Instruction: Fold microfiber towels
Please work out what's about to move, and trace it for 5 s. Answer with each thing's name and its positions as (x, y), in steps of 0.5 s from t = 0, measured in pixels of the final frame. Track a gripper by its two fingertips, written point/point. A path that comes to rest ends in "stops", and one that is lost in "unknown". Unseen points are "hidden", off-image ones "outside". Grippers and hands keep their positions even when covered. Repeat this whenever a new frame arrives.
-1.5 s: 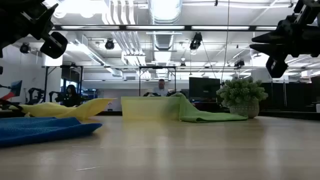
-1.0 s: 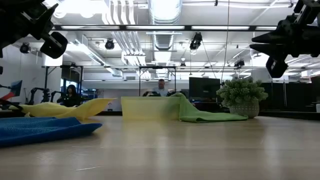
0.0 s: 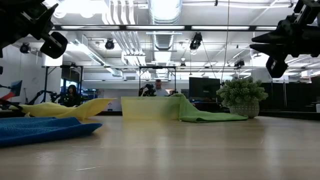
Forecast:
green microfiber towel: (201, 111) (201, 111) (201, 111) (201, 111) (201, 111) (201, 111) (201, 111) (201, 111) (202, 111) (204, 108) (207, 106)
robot's left gripper: (60, 15)/(55, 8) (60, 15)/(55, 8) (60, 15)/(55, 8) (80, 11)/(78, 5) (80, 17)/(78, 12) outside (101, 9)/(101, 5) (111, 23)/(111, 20) (112, 22)/(112, 18) (112, 22)/(112, 17) (118, 17)/(118, 13)
robot's right gripper: (250, 42)/(249, 47) (250, 42)/(249, 47) (250, 35)/(249, 40) (250, 30)/(249, 34) outside (183, 4)/(185, 6) (222, 41)/(221, 44) (252, 92)/(239, 92) (251, 116)/(242, 114) (251, 125)/(245, 124) (246, 97)/(246, 97)

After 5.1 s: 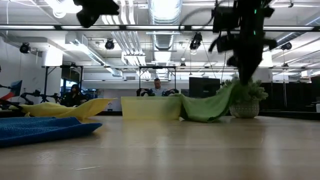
green microfiber towel: (207, 105) (199, 82) (190, 60) (185, 43) (181, 31) (178, 34) (173, 34) (168, 33) (173, 35) (181, 38) (194, 50)
robot's left gripper: (122, 11)/(123, 7) outside outside (163, 2)/outside (163, 8)/(171, 3) (162, 6)/(163, 6) outside outside outside outside (151, 8)/outside
robot's right gripper: (242, 81)/(242, 81) (207, 16)/(207, 16) outside outside outside outside outside outside outside outside outside

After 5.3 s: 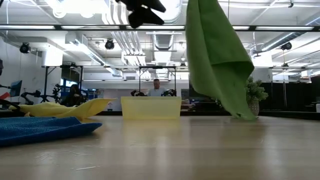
green microfiber towel: (218, 58) (196, 64) (209, 64) (213, 64) (211, 64) (207, 64) (202, 64) (196, 62) (195, 62) (192, 62) (184, 65)
robot's left gripper: (165, 25)/(167, 14) (175, 50)/(175, 42) (182, 56)/(180, 42) (189, 10)/outside (195, 2)/outside outside (199, 17)/outside (191, 43)/(187, 27) (183, 66)/(181, 58) (161, 75)/(161, 75) (143, 45)/(143, 45)

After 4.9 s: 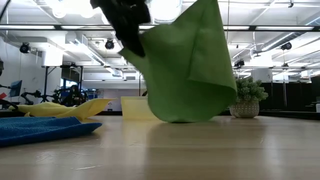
green microfiber towel: (186, 66) (175, 61) (169, 62) (181, 81) (196, 91) (194, 106) (191, 112) (188, 120) (184, 128) (176, 131) (176, 131)
robot's left gripper: (144, 53)/(144, 53) (135, 27)/(135, 27) (126, 44)/(126, 44) (115, 67)/(115, 67) (105, 86)/(105, 86) (94, 101)/(94, 101) (70, 110)/(70, 110) (61, 103)/(54, 93) (47, 107)/(29, 91) (19, 95)/outside outside
robot's right gripper: outside (210, 4)/(210, 4) (221, 30)/(221, 30) (264, 67)/(264, 67) (304, 77)/(304, 77) outside outside outside outside outside outside

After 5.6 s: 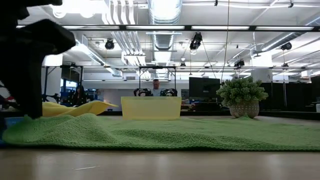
green microfiber towel: (178, 132) (178, 132) (178, 132) (178, 132) (178, 131) (178, 130) (178, 123) (179, 110) (180, 98) (181, 107) (185, 116)
robot's left gripper: (37, 113)/(7, 123) (36, 117)/outside (18, 139)/(15, 140) (20, 120)/(19, 120) (13, 120)/(13, 120) (13, 120)/(13, 120) outside (17, 80)/(17, 80) (53, 50)/(53, 50) (75, 82)/(75, 82) (91, 94)/(91, 94)
robot's right gripper: outside outside outside outside outside outside outside outside (310, 71)/(310, 71) (279, 88)/(279, 88) (266, 95)/(266, 95)

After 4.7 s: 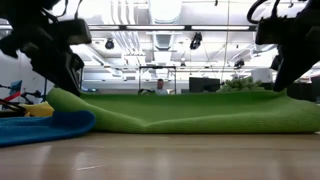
green microfiber towel: (182, 113) (186, 118) (186, 119) (183, 121) stops
blue microfiber towel: (39, 127) (39, 127) (39, 127) (39, 128) (39, 128) (37, 128) (32, 129) hidden hidden hidden hidden
robot's left gripper: (79, 97)/(79, 97) (94, 96)/(94, 96) (100, 101)/(100, 101) (102, 107)/(102, 107) (106, 93)/(108, 95) (71, 99)/(69, 98) (10, 135)/(10, 135) outside outside (75, 91)/(75, 91) (107, 122)/(107, 122)
robot's right gripper: (274, 92)/(274, 92) (263, 99)/(263, 99) (257, 105)/(257, 105) (257, 117)/(257, 117) (242, 103)/(245, 104) (217, 96)/(218, 99) (215, 95)/(216, 98) (221, 96)/(221, 99) (217, 88)/(217, 92) (216, 83)/(217, 88) (237, 121)/(239, 123)

